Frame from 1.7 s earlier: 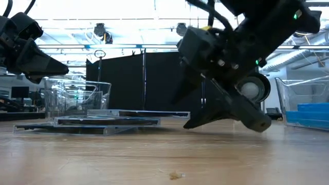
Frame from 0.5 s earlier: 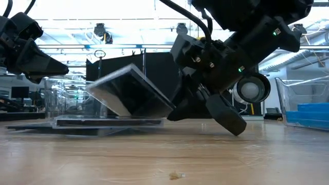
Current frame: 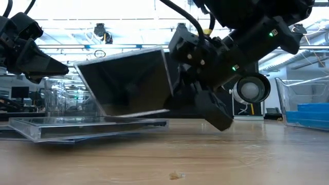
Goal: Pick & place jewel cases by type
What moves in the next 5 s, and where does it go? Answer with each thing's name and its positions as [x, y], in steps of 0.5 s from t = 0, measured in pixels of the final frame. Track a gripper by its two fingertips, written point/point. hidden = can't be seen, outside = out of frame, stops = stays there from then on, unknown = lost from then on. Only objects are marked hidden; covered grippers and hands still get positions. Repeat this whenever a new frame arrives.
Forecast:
clear jewel case with black tray: [125, 82] hidden hidden hidden [226, 3] hidden hidden hidden [212, 3] [193, 5] [143, 14]
robot's right gripper: [163, 111]/[163, 109] [160, 77]/[160, 75] [197, 35]/[197, 35] [240, 2]/[238, 4] outside [223, 26]/[224, 27] outside/[233, 0] outside outside [218, 34]/[218, 34] [155, 39]/[155, 39]

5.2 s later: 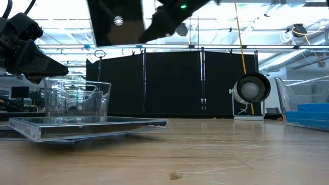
clear jewel case with black tray: [116, 20] [96, 50] [101, 64] [103, 73] [104, 73] [116, 75] [129, 78] [127, 89] [123, 97] [114, 111] [108, 119]
clear plastic bin: [77, 101] [77, 101] [82, 100] [93, 100] [110, 100] stops
clear plastic bin with blue cases: [307, 104] [308, 100] [309, 96] [307, 100] [306, 103] stops
robot's right gripper: [141, 42]/[141, 42] [118, 66]/[119, 65] [125, 86]/[125, 86] [129, 88]/[129, 87] [128, 81]/[129, 81] [145, 75]/[145, 74] [149, 87]/[149, 86] [147, 90]/[149, 87] [140, 90]/[142, 87] [124, 83]/[126, 81] [111, 72]/[114, 71]

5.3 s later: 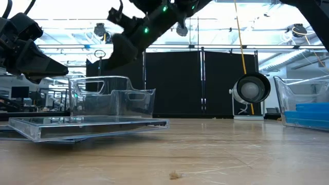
clear jewel case with black tray: [88, 127] [88, 127] [88, 127] [88, 127] [88, 127] [88, 127] [88, 127] [78, 126] [67, 125] [62, 118] [74, 89]
robot's right gripper: [105, 70]/[108, 68] [96, 26]/[95, 30] [212, 62]/[188, 69] [207, 125]/[188, 108] [183, 139]/[158, 101] [171, 145]/[146, 102] [159, 152]/[135, 114] [156, 172]/[132, 136] [151, 164]/[134, 133] [155, 163]/[145, 146] [139, 142]/[138, 139]

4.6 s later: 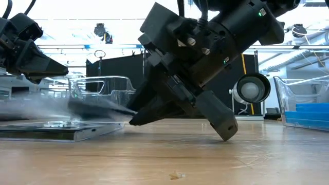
clear jewel case with black tray: [61, 109] [77, 84] [102, 43] [152, 6] [194, 5] [205, 7] [214, 6] [218, 2] stops
robot's right gripper: [153, 160]/[147, 149] [135, 133]/[135, 130] [138, 58]/[138, 56] [183, 5]/[183, 5] [226, 11]/[226, 12] [235, 19]/[235, 20] [243, 7]/[242, 8] outside stops

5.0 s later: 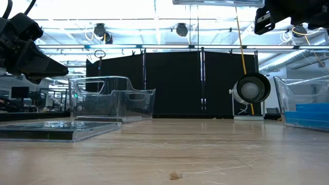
clear jewel case with black tray: [218, 2] [218, 2] [218, 2] [218, 2] [218, 2] [218, 3] hidden hidden [207, 38] [208, 43] [213, 29]
robot's right gripper: outside outside outside outside outside outside outside outside [237, 25]/[236, 25] [232, 59]/[233, 59] [229, 52]/[228, 53]

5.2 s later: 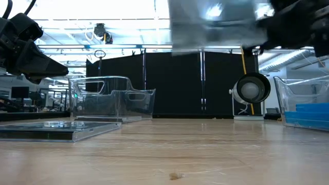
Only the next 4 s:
clear jewel case with black tray: [216, 18] hidden hidden hidden hidden hidden hidden [254, 1] [252, 1]
robot's left gripper: [70, 71]/[68, 69] [70, 71]/[68, 69] [70, 71]/[68, 69] [70, 63]/[69, 60] [72, 58]/[71, 54] [81, 62]/[82, 60] [90, 15]/[86, 10] outside [158, 5]/outside
robot's right gripper: [248, 31]/[246, 32] outside outside outside outside outside outside outside outside

